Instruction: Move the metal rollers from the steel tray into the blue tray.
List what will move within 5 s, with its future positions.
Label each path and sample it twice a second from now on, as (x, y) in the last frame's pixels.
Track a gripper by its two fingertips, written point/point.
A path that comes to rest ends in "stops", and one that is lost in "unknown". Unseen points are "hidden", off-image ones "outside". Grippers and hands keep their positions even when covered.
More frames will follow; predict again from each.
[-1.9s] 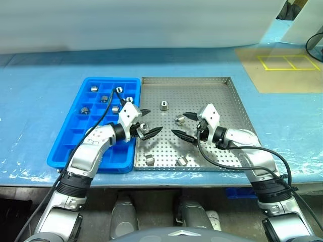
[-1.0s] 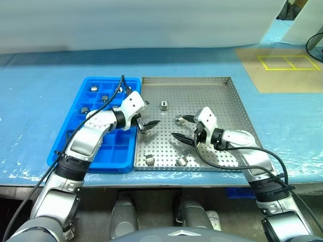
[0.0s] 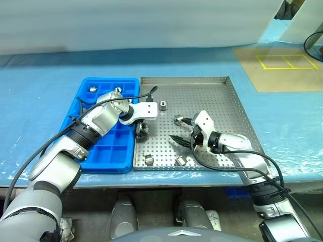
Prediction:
metal roller: (143, 128) (140, 129) (147, 123) (133, 104) (89, 112) (82, 124) hidden hidden (76, 136) hidden hidden
metal roller: (149, 160) (146, 160) (148, 159) (149, 159) (154, 159) (157, 159) (156, 159) (155, 159) (150, 159) stops
metal roller: (163, 105) (160, 105) (163, 105) (164, 105) (171, 105) (176, 105) (174, 105) (173, 105) (167, 105) stops
metal roller: (181, 161) (178, 161) (180, 161) (182, 161) (186, 163) (189, 164) (188, 164) (188, 163) (183, 162) stops
metal roller: (179, 120) (175, 120) (178, 120) hidden hidden (191, 121) (190, 120) (188, 120) (182, 120) stops
perforated steel tray: (194, 124) (190, 123) (193, 124) (195, 124) (202, 125) (207, 127) (205, 126) (203, 126) (197, 124) (195, 124) (195, 124)
left gripper: (145, 123)/(146, 135) (141, 126)/(141, 135) (148, 120)/(149, 128) (131, 101)/(138, 103) (85, 109)/(93, 109) (81, 118)/(92, 118) (98, 105)/(116, 108) (114, 92)/(139, 97) (141, 93)/(159, 105) (153, 108)/(164, 125) (155, 127)/(157, 149)
right gripper: (180, 119)/(169, 135) (177, 120)/(166, 137) (175, 120)/(164, 137) (167, 120)/(158, 138) (160, 122)/(153, 140) (158, 122)/(151, 141) (164, 122)/(157, 141) (170, 123)/(163, 141) (180, 118)/(170, 136) (184, 118)/(174, 135) (185, 119)/(175, 136)

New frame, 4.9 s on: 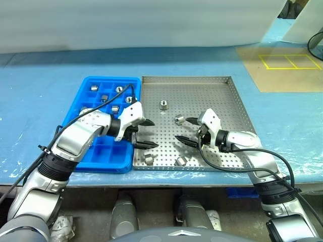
metal roller: (149, 159) (149, 159) (150, 158) (150, 156) (150, 156) (150, 156) (150, 156) (149, 156) (149, 155) hidden (153, 152)
left gripper: (155, 125)/(158, 146) (154, 139)/(153, 161) (159, 141)/(157, 164) (161, 139)/(160, 160) (158, 133)/(157, 155) (155, 130)/(153, 153) (153, 130)/(149, 153) (154, 134)/(145, 155) (157, 140)/(143, 157) (156, 145)/(141, 157) (156, 148)/(150, 157)
right gripper: (185, 119)/(175, 136) (185, 121)/(174, 138) (184, 123)/(174, 140) (184, 125)/(174, 142) (183, 125)/(174, 143) (183, 126)/(174, 144) (183, 127)/(174, 145) (183, 126)/(174, 144) (181, 123)/(172, 141) (179, 119)/(171, 138) (179, 118)/(170, 137)

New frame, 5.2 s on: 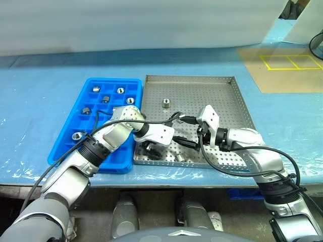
metal roller: (77, 136) hidden hidden hidden hidden (78, 135) hidden (83, 131) (82, 132) (80, 133) (75, 136)
metal roller: (153, 152) (150, 142) (148, 143) (149, 141) (144, 125) (126, 94) (99, 105) (101, 116) hidden hidden (96, 122)
metal roller: (167, 103) (167, 103) (166, 103) (166, 103) (168, 103) (167, 102) (174, 102) (174, 102) (172, 102) (170, 102) (166, 102)
perforated steel tray: (197, 122) (197, 122) (196, 121) (196, 121) (198, 122) (197, 121) (204, 123) (204, 123) (202, 122) (200, 121) (196, 120)
left gripper: (156, 150)/(156, 158) (154, 141)/(153, 149) (150, 140)/(147, 150) (151, 138)/(148, 148) (144, 122)/(147, 129) (123, 92)/(132, 94) (95, 103)/(104, 104) (97, 114)/(106, 115) (117, 98)/(134, 101) (139, 86)/(161, 93) (149, 92)/(167, 100)
right gripper: (179, 118)/(171, 137) (178, 121)/(170, 140) (179, 122)/(171, 141) (179, 123)/(171, 142) (178, 123)/(170, 142) (175, 123)/(168, 142) (169, 123)/(163, 143) (166, 123)/(161, 143) (173, 113)/(165, 130) (182, 105)/(170, 120) (188, 110)/(175, 123)

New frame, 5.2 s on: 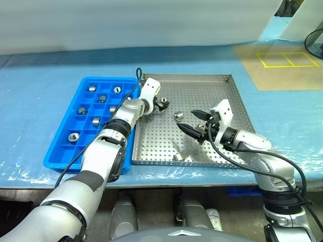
metal roller: (74, 137) (73, 138) (72, 139) (74, 137) (77, 135) hidden (96, 124) (97, 124) hidden (86, 129) (80, 133)
metal roller: (96, 122) (96, 122) (95, 122) hidden hidden (114, 114) (118, 113) (119, 112) (117, 113) (108, 116) (103, 118)
metal roller: (164, 102) (161, 101) (159, 94) (141, 96) (119, 103) (102, 123) (98, 136) (101, 140) hidden hidden hidden
metal roller: (179, 157) (178, 157) (178, 158) (180, 158) (184, 159) (192, 161) (195, 162) (196, 162) (193, 161) (187, 159) (183, 158)
metal roller: (179, 116) (178, 116) (177, 116) (180, 117) (183, 117) hidden hidden hidden hidden (189, 118) (184, 117)
perforated steel tray: (194, 120) (193, 120) (193, 120) (196, 120) (201, 121) (212, 125) (217, 126) (217, 126) (214, 125) (205, 123) (200, 121)
left gripper: (152, 95)/(169, 103) (156, 99)/(166, 105) (155, 93)/(163, 96) (136, 95)/(145, 97) (115, 103)/(125, 104) (98, 124)/(109, 126) (91, 136)/(105, 137) (93, 132)/(113, 133) (110, 107)/(136, 112) (147, 102)/(165, 118) (158, 105)/(171, 126)
right gripper: (191, 111)/(177, 124) (193, 115)/(179, 127) (192, 115)/(177, 127) (180, 112)/(168, 126) (165, 109)/(156, 125) (150, 113)/(147, 131) (147, 115)/(145, 134) (149, 116)/(146, 135) (157, 118)/(155, 139) (175, 128)/(171, 147) (186, 144)/(179, 156)

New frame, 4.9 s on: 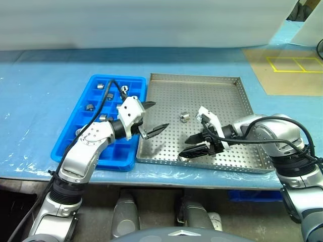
metal roller: (183, 158) (183, 157) (183, 157) (182, 156) (181, 152) (175, 152) (171, 154) (171, 154) (171, 154) (170, 152) (170, 149)
left gripper: (156, 103)/(170, 124) (162, 107)/(174, 129) (162, 107)/(174, 130) (160, 107)/(172, 129) (158, 107)/(170, 129) (157, 107)/(169, 129) (156, 107)/(168, 128) stops
right gripper: (185, 142)/(179, 155) (190, 142)/(182, 156) (190, 139)/(185, 157) (187, 138)/(184, 159) (184, 141)/(182, 158) (180, 146)/(179, 153) (176, 141)/(172, 149) (174, 139)/(168, 152) (173, 145)/(168, 156) (172, 146)/(167, 155) (171, 144)/(167, 153)

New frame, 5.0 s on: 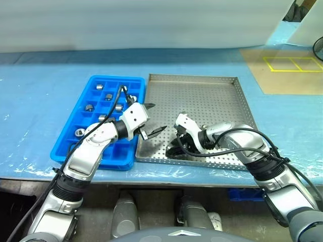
metal roller: (80, 133) (81, 132) (88, 128) (95, 124) (100, 122) (96, 124) (85, 129) (79, 133) (79, 133) (81, 131) (84, 130)
metal roller: (102, 118) (102, 118) (110, 115) (117, 113) (122, 111) (118, 113) (107, 116) (101, 118) (101, 118) (103, 118) (106, 116)
metal roller: (170, 149) (157, 116) (135, 113) (122, 116) (126, 125) (128, 131) hidden hidden hidden hidden hidden
metal roller: (183, 116) hidden hidden hidden (205, 122) (201, 121) (188, 118) (183, 116) (179, 113) (157, 104) (143, 100)
perforated steel tray: (199, 120) (200, 121) (207, 123) (216, 126) (221, 127) (216, 126) (204, 122) (198, 120) (198, 120) (201, 121) (204, 122)
left gripper: (155, 105)/(167, 126) (143, 112)/(158, 131) (127, 122)/(146, 136) (114, 129)/(136, 141) (111, 128)/(134, 138) (119, 117)/(142, 126) (138, 102)/(157, 113) (144, 103)/(161, 116) (145, 109)/(160, 125) (132, 117)/(149, 131) (122, 124)/(142, 136)
right gripper: (171, 144)/(167, 153) (158, 112)/(152, 120) (135, 109)/(130, 118) (122, 112)/(117, 121) (126, 118)/(121, 130) (142, 110)/(135, 124) (174, 96)/(162, 105) (183, 107)/(172, 117) (181, 109)/(172, 116) (158, 101)/(148, 108) (143, 97)/(134, 105)

